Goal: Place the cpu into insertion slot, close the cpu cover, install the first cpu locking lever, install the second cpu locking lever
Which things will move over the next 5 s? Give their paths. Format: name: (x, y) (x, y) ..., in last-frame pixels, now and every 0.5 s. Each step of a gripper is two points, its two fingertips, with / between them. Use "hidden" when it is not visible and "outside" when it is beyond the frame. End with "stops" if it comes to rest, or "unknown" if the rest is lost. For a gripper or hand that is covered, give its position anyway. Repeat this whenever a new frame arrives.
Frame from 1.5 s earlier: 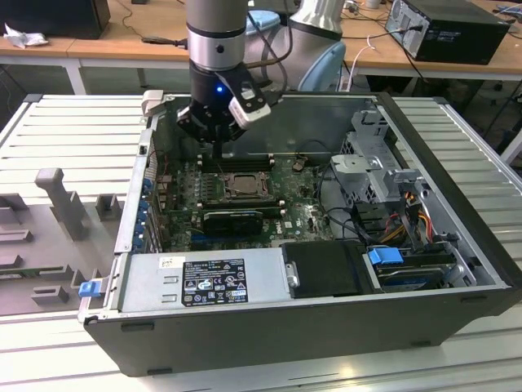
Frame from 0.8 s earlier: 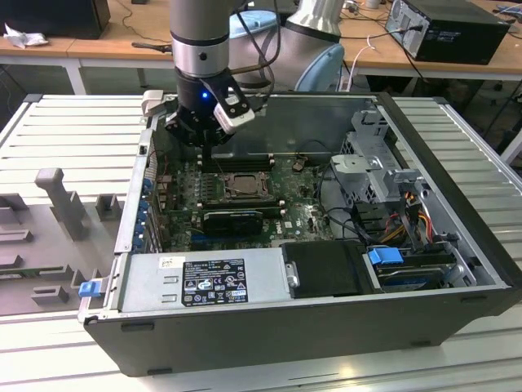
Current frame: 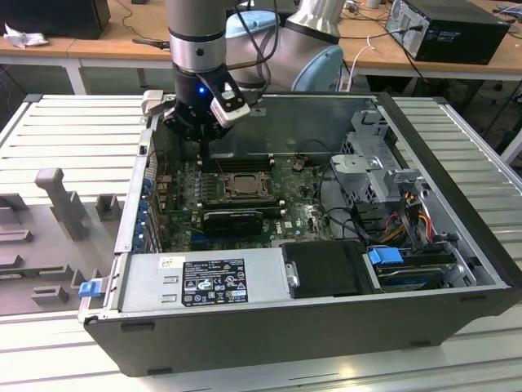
metal cpu locking lever: (219, 167) (220, 167) (221, 166) (221, 166) (222, 165) (222, 165) (222, 164) (223, 163) (232, 165) (241, 166) (241, 166)
gripper: (205, 156)/(205, 156) (207, 155)/(207, 155) (210, 155)/(209, 155) (211, 155)/(211, 155) (212, 155)/(212, 155) (214, 156)/(214, 156) (216, 156)/(215, 156) (217, 156)/(216, 156) (222, 157)/(222, 157) (231, 157)/(231, 157) (234, 159)/(234, 159)

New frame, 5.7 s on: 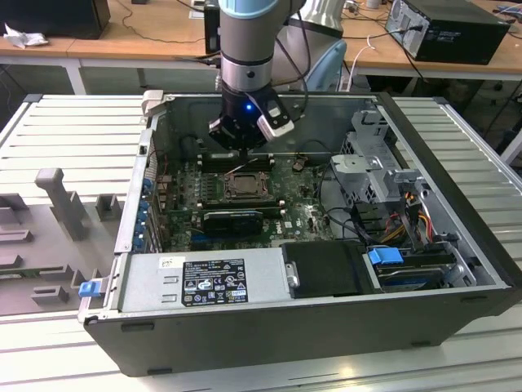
gripper: (243, 162)/(243, 163) (247, 164)/(247, 164) (250, 165)/(250, 165) (251, 167)/(251, 167) (252, 169)/(252, 169) (252, 170)/(252, 170) (253, 171)/(252, 171) (253, 172)/(252, 172) (253, 170)/(252, 170) stops

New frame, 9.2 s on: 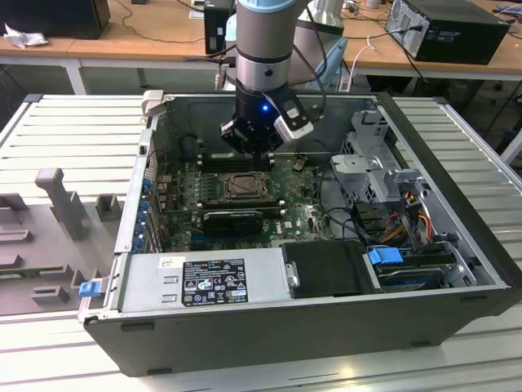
gripper: (255, 167)/(255, 167) (256, 168)/(255, 168) (256, 170)/(256, 170) (256, 168)/(256, 168) (257, 170)/(256, 170) (257, 172)/(257, 172) (257, 173)/(257, 173) (257, 174)/(257, 174) stops

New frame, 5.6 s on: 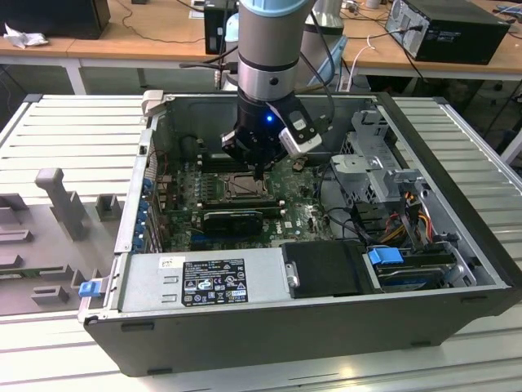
gripper: (258, 177)/(258, 177) (258, 179)/(258, 179) (253, 179)/(253, 179) (248, 180)/(248, 180) (248, 179)/(247, 179) (248, 179)/(247, 179) (247, 184)/(247, 184) (238, 189)/(237, 189) (235, 194)/(234, 194) (232, 199)/(231, 199) (227, 199)/(227, 199)

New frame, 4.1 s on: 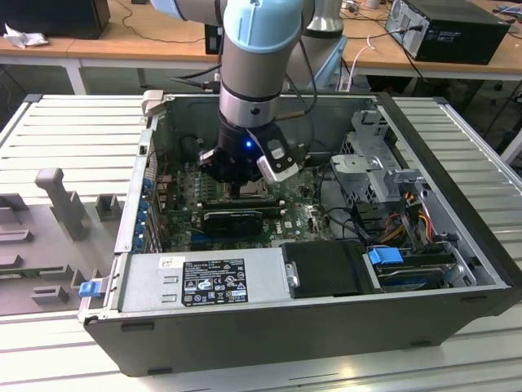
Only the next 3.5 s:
gripper: (234, 195)/(234, 195) (231, 199)/(230, 199) (227, 199)/(227, 199) (225, 200)/(225, 200) (222, 200)/(222, 200) (222, 199)/(222, 199) (221, 196)/(220, 196) (220, 192)/(220, 192)

